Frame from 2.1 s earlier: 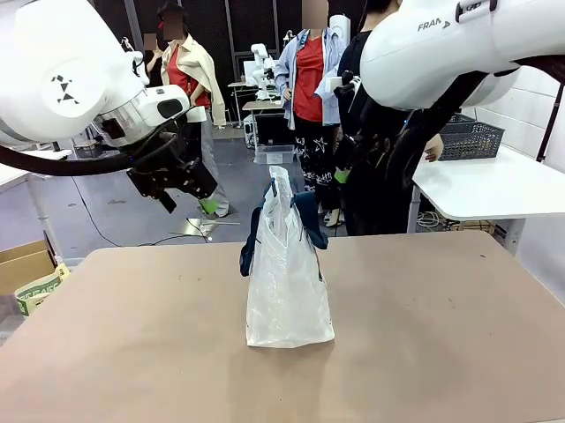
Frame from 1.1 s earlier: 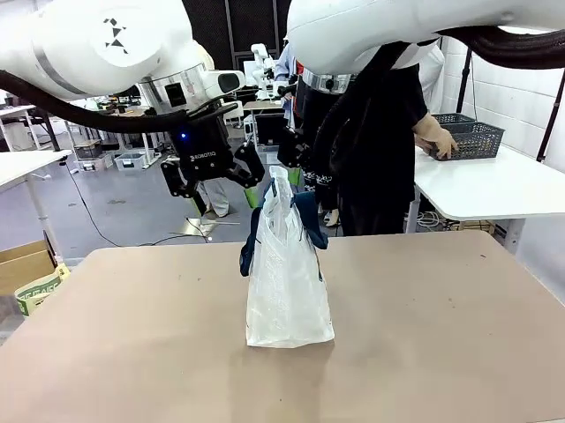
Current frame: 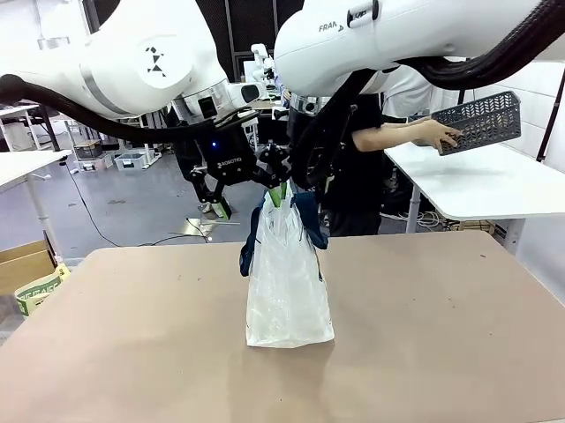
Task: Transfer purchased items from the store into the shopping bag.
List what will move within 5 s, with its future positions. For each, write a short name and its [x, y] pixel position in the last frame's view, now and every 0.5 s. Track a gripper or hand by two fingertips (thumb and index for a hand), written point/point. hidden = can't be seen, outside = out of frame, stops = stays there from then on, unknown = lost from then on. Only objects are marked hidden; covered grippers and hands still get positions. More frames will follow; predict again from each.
translucent white shopping bag with navy handles: [286, 263] [286, 263] [285, 263] [283, 261] [282, 257] [282, 252] [281, 248] stops
dark grey plastic basket: [476, 123] [447, 158] [423, 194] [430, 229] [441, 256] [447, 271] [452, 279] stops
brown spiral notebook: hidden hidden [417, 208] [423, 230] [430, 251] [436, 267] [438, 272] [432, 268] [427, 264] hidden hidden
hand on the left: [443, 126]/[463, 134] [408, 141]/[413, 158] [371, 163]/[374, 183] [374, 185]/[374, 207] [382, 206]/[380, 230] [383, 221]/[380, 247] [385, 227]/[381, 253] outside outside outside [337, 150]/[340, 159]
hand on the right: [428, 118]/[438, 124] [400, 138]/[404, 149] [388, 160]/[397, 174] [402, 182]/[414, 197] [412, 199]/[426, 215] [413, 210]/[429, 227] [419, 221]/[436, 237] [428, 241]/[449, 251] [437, 260]/[462, 265] [440, 254]/[466, 265] [441, 251]/[467, 266]
robot's left gripper: [277, 207]/[232, 218] [276, 219]/[234, 230] [268, 230]/[245, 236] [254, 233]/[251, 234] [230, 231]/[229, 232] [217, 233]/[216, 233] [208, 231]/[208, 231] stops
robot's right gripper: [321, 193]/[281, 198] [317, 200]/[278, 204] [306, 212]/[285, 214] [296, 215]/[295, 215] [318, 211]/[317, 212] [340, 207]/[340, 207] [347, 206]/[347, 206] [349, 210]/[349, 210] stops

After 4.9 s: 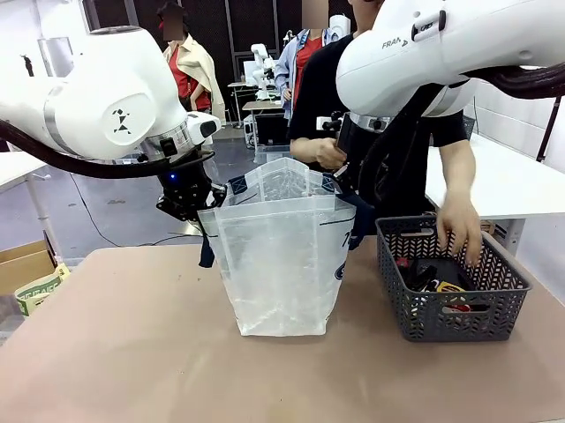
brown spiral notebook: hidden hidden hidden [302, 118] [277, 149] [278, 187] [284, 239] [284, 280] [284, 288] stops
small black item: [419, 277] [419, 276] [418, 276] [418, 275] [428, 221] [414, 168] [410, 159] hidden hidden [279, 243] [302, 296]
hand on the left: [341, 152]/[345, 161] [322, 140]/[321, 149] [303, 128]/[296, 137] [284, 115]/[272, 124] [259, 129]/[240, 147] [259, 171]/[241, 186] [273, 201]/[255, 214] [278, 164]/[267, 171] [277, 158]/[267, 165] [274, 161]/[264, 169] [292, 168]/[284, 176]
hand on the right: [443, 249]/[470, 265] [431, 255]/[458, 270] [420, 261]/[446, 275] [408, 266]/[433, 280] [420, 210]/[437, 234] [414, 157]/[409, 180] [412, 148]/[405, 172] outside outside [273, 236]/[286, 249] [278, 167]/[288, 177]

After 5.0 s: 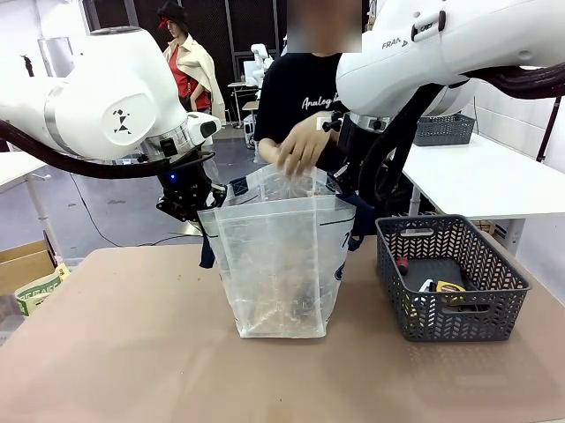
yellow tape measure: [451, 293] [451, 293] [451, 293] hidden hidden hidden [403, 153] [305, 141] [294, 197] [289, 311] [300, 319]
white pen-like item: [423, 299] [423, 299] [423, 299] [443, 302] [444, 303] hidden [313, 129] [278, 179] [276, 286] [266, 312] [266, 312]
hand on the left: [292, 168]/[284, 176] [349, 163]/[348, 175] [433, 264]/[415, 283] [442, 292]/[431, 304] [446, 296]/[433, 308] [382, 205]/[377, 218] [316, 117]/[316, 137] [284, 159]/[269, 177] [274, 187]/[260, 205] [301, 112]/[290, 134] [357, 172]/[351, 186]
hand on the right: [278, 167]/[288, 177] [412, 196]/[423, 209] [436, 278]/[463, 292] [444, 283]/[464, 297] [446, 283]/[463, 295] [430, 217]/[443, 233] [403, 148]/[401, 167] [299, 133]/[302, 156] [288, 196]/[307, 204] [309, 155]/[310, 189] [409, 191]/[417, 203]

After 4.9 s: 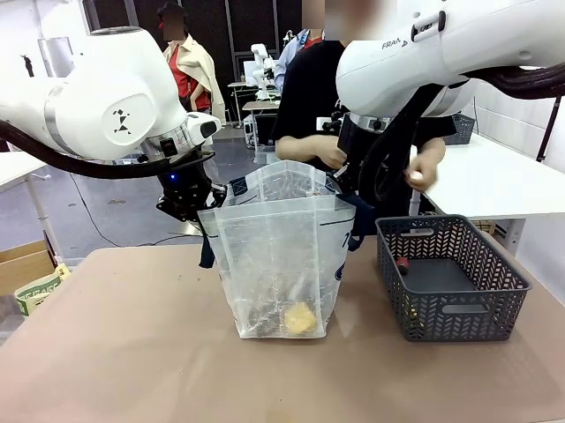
yellow and black hand tool: [411, 309] [411, 309] [416, 310] [432, 312] hidden hidden hidden [423, 282] [368, 270] [313, 257] [278, 279]
red and black screwdriver: [403, 265] hidden hidden hidden hidden hidden hidden [451, 259] [404, 216] [357, 174] [312, 142]
hand on the left: [345, 156]/[341, 168] [405, 238]/[393, 256] [421, 270]/[408, 286] [427, 278]/[413, 292] [434, 286]/[421, 301] [438, 286]/[426, 302] [439, 277]/[427, 293] [429, 266]/[417, 283] [378, 250]/[364, 266] [327, 233]/[312, 250] [285, 217]/[266, 235]
hand on the right: [410, 175]/[418, 188] [407, 252]/[413, 264] [438, 273]/[455, 286] [453, 284]/[478, 293] [445, 286]/[464, 297] [442, 277]/[456, 291] [443, 263]/[459, 279] [436, 245]/[452, 261] [391, 207]/[405, 220] [345, 168]/[358, 179] [307, 131]/[307, 143]

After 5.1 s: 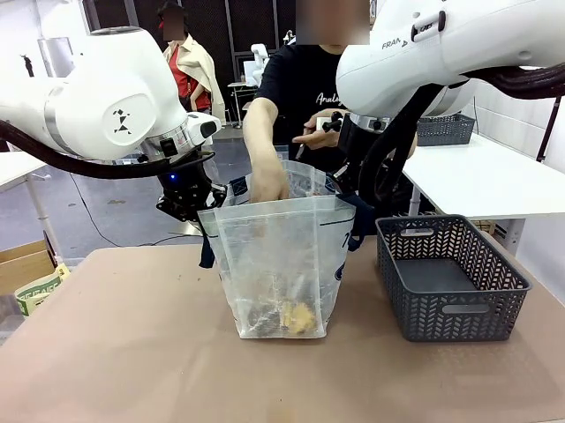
dark grey plastic basket: [452, 279] [452, 279] [452, 279] [452, 279] [452, 279] [452, 279] [452, 279] [452, 279] [452, 279] [451, 249] [464, 208]
yellow and black hand tool: [286, 310] [269, 314] stops
red and black screwdriver: [304, 144] [280, 190] [288, 288] [288, 292] [288, 293] [288, 293] [288, 293] [288, 293] [287, 294] stops
hand on the left: [283, 214]/[262, 234] [267, 100]/[260, 123] [280, 109]/[283, 123] outside outside outside outside outside outside outside outside
hand on the right: [305, 125]/[293, 140] [274, 174]/[269, 197] [270, 184]/[280, 203] [385, 183]/[392, 193] [408, 204]/[413, 215] [407, 215]/[412, 228] [405, 216]/[414, 231] [395, 199]/[386, 206] [413, 218]/[418, 233] [415, 194]/[424, 209] [422, 170]/[430, 182]
robot's left gripper: [209, 233]/[208, 233] [209, 233]/[208, 233] [209, 233]/[208, 233] [209, 233]/[208, 233] [209, 233]/[208, 233] [209, 233]/[208, 233] [209, 233]/[208, 233] [210, 232]/[210, 232] [220, 228]/[219, 228] [233, 226]/[232, 226] [244, 225]/[243, 225]
robot's right gripper: [348, 212]/[348, 212] [348, 212]/[348, 212] [348, 212]/[348, 212] [348, 212]/[348, 212] [348, 212]/[348, 212] [348, 212]/[348, 212] [348, 212]/[348, 212] [346, 212]/[346, 212] [340, 213]/[340, 213] [320, 213]/[320, 213] [306, 212]/[306, 212]

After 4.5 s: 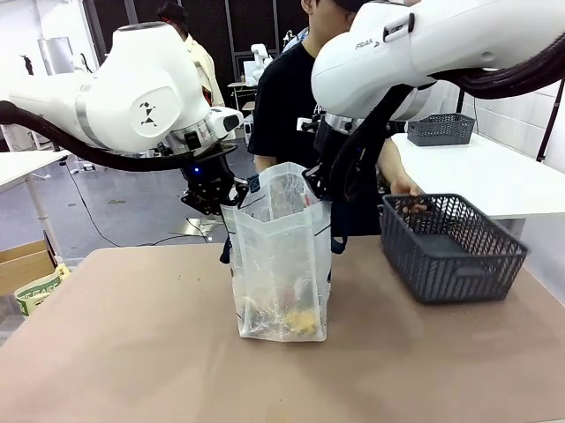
translucent white shopping bag with navy handles: [282, 253] [282, 256] [282, 259] [282, 260] stops
dark grey plastic basket: [451, 249] [464, 208] [476, 166] [491, 161] [507, 166] stops
hand on the left: outside outside [433, 149]/[451, 167] [456, 152]/[474, 167] [485, 156]/[504, 168] [473, 165]/[485, 178] [385, 223]/[377, 233] [365, 234]/[358, 242] [369, 233]/[361, 242] [382, 231]/[375, 240] [380, 232]/[373, 241]
hand on the right: [415, 194]/[424, 209] [422, 170]/[430, 182] [429, 147]/[437, 155] outside outside [459, 145]/[466, 152] outside outside outside outside [427, 122]/[429, 130]
robot's left gripper: [233, 226]/[232, 226] [244, 225]/[243, 225] [245, 225]/[244, 225] [245, 224]/[244, 224] [249, 225]/[248, 225] [257, 226]/[256, 226] [260, 225]/[259, 225] [264, 223]/[263, 223] [266, 221]/[262, 222] [278, 214]/[254, 216] [288, 208]/[248, 213]
robot's right gripper: [320, 213]/[320, 213] [306, 212]/[306, 212] [304, 212]/[304, 212] [294, 208]/[293, 208] [293, 212]/[292, 212] [287, 215]/[287, 215] [282, 215]/[281, 215] [277, 214]/[277, 214] stops

